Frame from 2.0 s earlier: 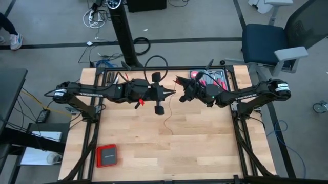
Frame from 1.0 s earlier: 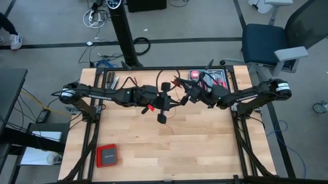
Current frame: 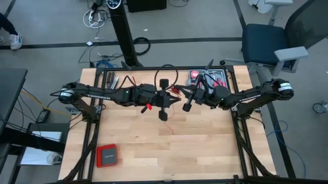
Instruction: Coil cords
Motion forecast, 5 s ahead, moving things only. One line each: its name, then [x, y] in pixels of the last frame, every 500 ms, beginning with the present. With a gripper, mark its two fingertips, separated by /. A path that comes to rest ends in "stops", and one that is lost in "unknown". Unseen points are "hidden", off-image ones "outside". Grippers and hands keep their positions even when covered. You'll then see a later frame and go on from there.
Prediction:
spool of red wire: [175, 90] [176, 90] [177, 88] [178, 88] [180, 86] [182, 84] [183, 86] [185, 88] [186, 92] [188, 100] [188, 106]
robot's left gripper: [180, 99]/[180, 99] [184, 98]/[184, 98] [183, 93]/[183, 93] [184, 96]/[184, 96] [182, 97]/[182, 97] [180, 97]/[180, 97] [180, 95]/[180, 95] [177, 94]/[178, 96] [173, 97]/[173, 100] [180, 106]/[179, 110] [178, 109]/[177, 112]
robot's right gripper: [177, 85]/[177, 85] [177, 84]/[177, 84] [176, 84]/[176, 84] [176, 84]/[176, 84] [180, 81]/[180, 81] [186, 79]/[186, 79] [188, 81]/[188, 81] [188, 83]/[188, 83] [187, 87]/[187, 87] [187, 96]/[187, 96] [187, 101]/[187, 101]

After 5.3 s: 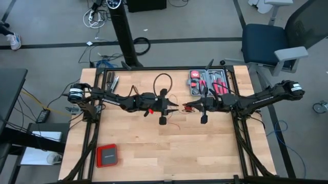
spool of red wire: [188, 109] [185, 109] [181, 108] [180, 108] [179, 100] [177, 89] [177, 87] [177, 86] [177, 86] [177, 84] [176, 83]
robot's left gripper: [178, 106]/[178, 109] [177, 103]/[178, 107] [177, 104]/[178, 107] [177, 106]/[177, 106] [176, 101]/[176, 101] [174, 88]/[174, 88] [174, 87]/[174, 87] stops
robot's right gripper: [188, 104]/[188, 104] [184, 103]/[184, 103] [179, 103]/[179, 103] [178, 104]/[178, 103] [187, 95]/[188, 94] [189, 96]/[189, 95] [183, 99]/[185, 96] [180, 97]/[182, 94] [180, 94]/[181, 91] [180, 93]/[181, 92] [174, 92]/[174, 92]

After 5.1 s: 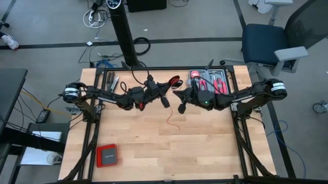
spool of red wire: [176, 82] [173, 77] [175, 79] [180, 86] [180, 86] [180, 90] [178, 94] [174, 95] [171, 94] [169, 96] [168, 98]
thin red wire: [171, 106] [171, 104] [171, 105] [172, 106] [172, 106] [172, 107] [172, 108] [168, 102] [167, 101] [166, 103] [166, 104]
robot's left gripper: [173, 83]/[173, 83] [170, 78]/[170, 78] [173, 81]/[173, 81] [177, 87]/[177, 87] [177, 88]/[177, 88] [176, 91]/[176, 91] [174, 94]/[174, 94] [170, 93]/[170, 93] [165, 93]/[165, 93] stops
robot's right gripper: [173, 92]/[173, 92] [171, 95]/[171, 95] [170, 98]/[170, 98] [173, 98]/[173, 98] [171, 94]/[171, 94] [172, 87]/[172, 87] [178, 88]/[178, 88] [183, 92]/[183, 92] [185, 91]/[185, 91] [185, 88]/[185, 87] [186, 90]/[186, 86]

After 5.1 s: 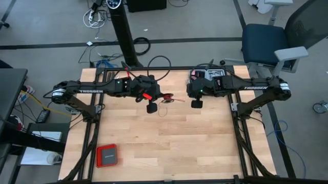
spool of red wire: [168, 98] [170, 93] [173, 87] [174, 86] [174, 86] [174, 86] [173, 85] [169, 88] [175, 83] [175, 81] [175, 78]
thin red wire: [166, 105] [168, 99] [171, 94] [171, 95] [171, 95] [171, 94] [171, 94] [178, 96] [187, 101] [186, 101] [184, 102]
robot's left gripper: [164, 96]/[164, 96] [164, 90]/[164, 90] [169, 85]/[169, 85] [169, 85]/[169, 85] [169, 85]/[169, 85] [169, 85]/[169, 85] [169, 84]/[169, 84] [164, 87]/[164, 87] [170, 82]/[170, 82] [169, 67]/[169, 67] [172, 76]/[172, 76]
robot's right gripper: [187, 91]/[187, 88] [177, 104]/[178, 101] [172, 101]/[173, 98] [167, 100]/[168, 97] [166, 98]/[167, 97] [166, 98]/[166, 96] [165, 97]/[165, 97] [173, 100]/[173, 100] [186, 112]/[186, 112] [182, 105]/[182, 105] [183, 100]/[183, 100]

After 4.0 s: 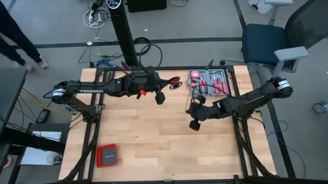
spool of red wire: [175, 83] [175, 81] [175, 78] [174, 78] [170, 84] [171, 86] [172, 87] [173, 88] stops
thin red wire: [187, 101] [186, 101] [184, 102] [181, 103] [173, 110] [173, 115] stops
robot's left gripper: [170, 82]/[170, 82] [169, 67]/[169, 67] [172, 76]/[172, 76] [169, 78]/[169, 78] [165, 85]/[165, 85] [167, 88]/[167, 88] [168, 88]/[168, 88] [169, 89]/[169, 89] [171, 91]/[171, 91] stops
robot's right gripper: [186, 112]/[186, 112] [182, 105]/[182, 105] [183, 100]/[183, 100] [181, 114]/[181, 114] [172, 124]/[172, 124] [168, 125]/[168, 125] [179, 138]/[178, 134] [186, 117]/[186, 114] [185, 114]/[184, 111] [184, 114]/[182, 111] [182, 114]/[181, 112]

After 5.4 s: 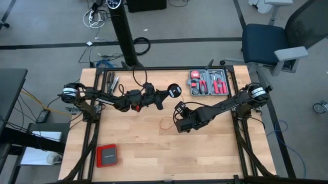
spool of red wire: [174, 90] [174, 91] [174, 91] [174, 91] [174, 91] [174, 91] [174, 93] [174, 96] stops
thin red wire: [174, 116] [174, 116] [174, 116] [174, 116] [173, 115] [170, 114] [165, 116] [160, 118] [155, 120] [153, 119] [153, 112]
robot's left gripper: [171, 91]/[171, 91] [171, 92]/[171, 92] [171, 92]/[171, 92] [171, 92]/[171, 92] [171, 92]/[171, 92] [171, 92]/[171, 92] [172, 94]/[172, 94] [172, 97]/[172, 97] stops
robot's right gripper: [183, 113]/[182, 112] [182, 115]/[181, 115] [180, 120]/[179, 119] [181, 115]/[179, 114] [180, 113]/[180, 113] [170, 115]/[170, 115] [163, 121]/[163, 121] [159, 121]/[159, 121] [156, 121]/[156, 121] [156, 120]/[156, 120] [156, 106]/[156, 106]

